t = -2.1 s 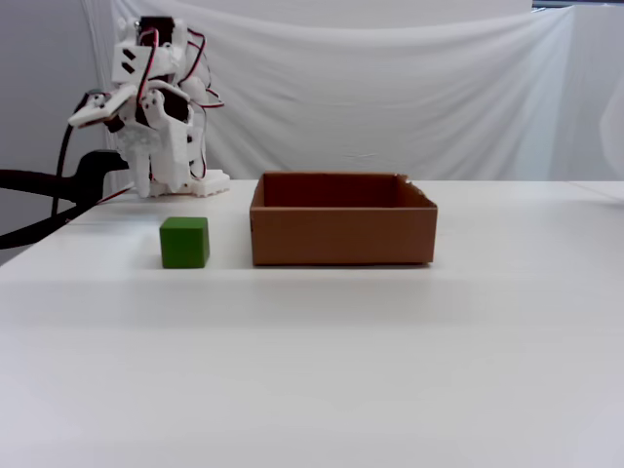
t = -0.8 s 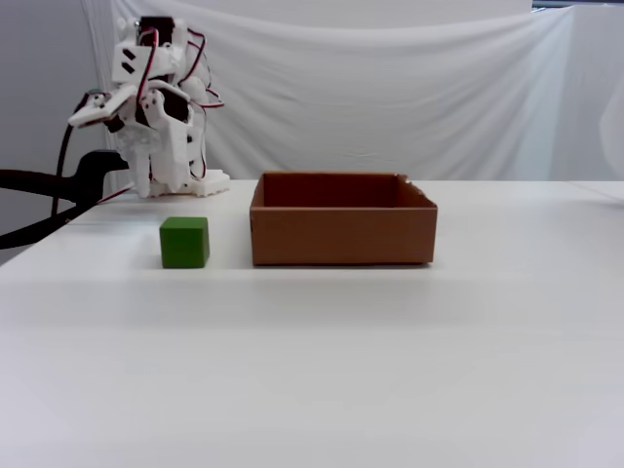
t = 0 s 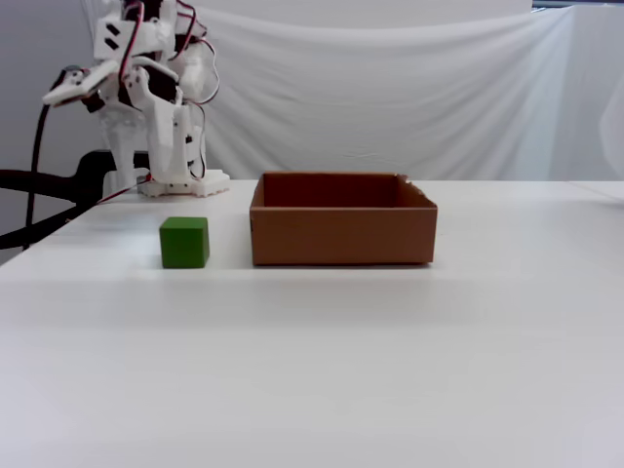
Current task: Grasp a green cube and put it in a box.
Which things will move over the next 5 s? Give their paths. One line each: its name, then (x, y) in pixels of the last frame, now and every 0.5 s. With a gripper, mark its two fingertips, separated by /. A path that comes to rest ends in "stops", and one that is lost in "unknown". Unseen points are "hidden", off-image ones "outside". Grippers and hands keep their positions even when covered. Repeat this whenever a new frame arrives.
green cube: (184, 242) (184, 242) (184, 242) (184, 242) (184, 242) (184, 242) (181, 243) (182, 220) (230, 163) (318, 165) (329, 217)
white gripper: (129, 190)/(163, 178) (132, 201)/(179, 199) (141, 213)/(193, 212) (151, 226)/(206, 225) (161, 238)/(219, 238) (163, 243)/(215, 243) (163, 242)/(211, 244) (164, 219)/(213, 223) (211, 167)/(259, 165) (294, 168)/(339, 166) (305, 216)/(351, 216)

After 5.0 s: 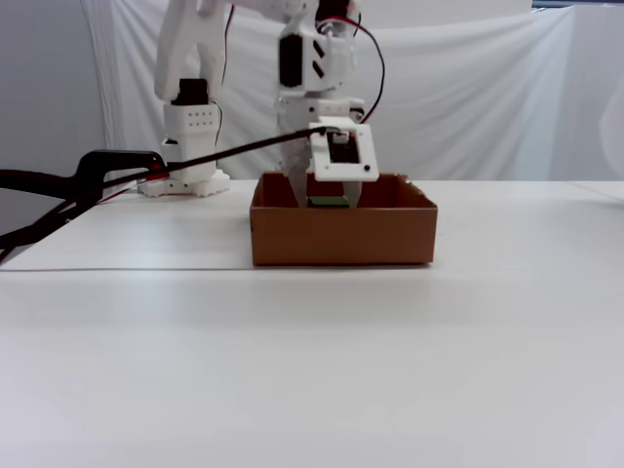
white gripper: (305, 216)/(351, 216) (279, 178)/(338, 173) (244, 169)/(304, 162) (203, 181)/(254, 171) (162, 192)/(205, 180) (145, 196)/(185, 184) stops

